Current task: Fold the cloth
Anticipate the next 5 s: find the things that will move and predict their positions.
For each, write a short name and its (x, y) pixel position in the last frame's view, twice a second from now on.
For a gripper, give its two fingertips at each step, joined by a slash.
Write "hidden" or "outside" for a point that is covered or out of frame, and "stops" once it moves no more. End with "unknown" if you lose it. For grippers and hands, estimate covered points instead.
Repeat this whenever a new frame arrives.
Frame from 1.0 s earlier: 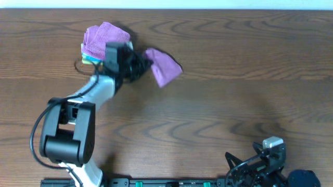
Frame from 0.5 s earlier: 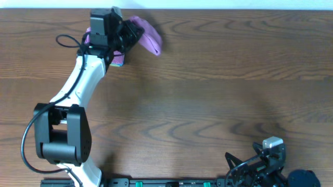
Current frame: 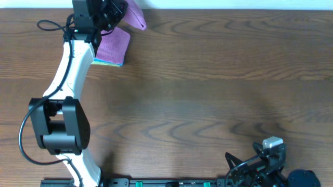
purple cloth: (132, 13) (117, 19) (113, 28) (111, 36) stops
robot's left gripper: (125, 4)/(125, 3) (112, 10)/(112, 10) (108, 23)/(108, 23) (98, 38)/(98, 37) (94, 41)/(95, 41) (92, 43)/(95, 41) (85, 45)/(91, 40) (84, 45)/(91, 40) (77, 51)/(97, 37) (94, 67)/(118, 60) (94, 92)/(119, 91)

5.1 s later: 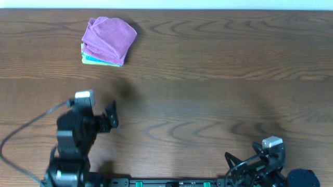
robot's left gripper: (88, 104)/(114, 102) (80, 128)/(106, 125) (77, 137)/(103, 132) stops
robot's right gripper: (226, 154)/(251, 145) (226, 154)/(251, 145) (226, 154)/(251, 145) (226, 154)/(251, 145) (229, 151)/(255, 144) (226, 122)/(253, 120) (232, 126)/(259, 126) stops

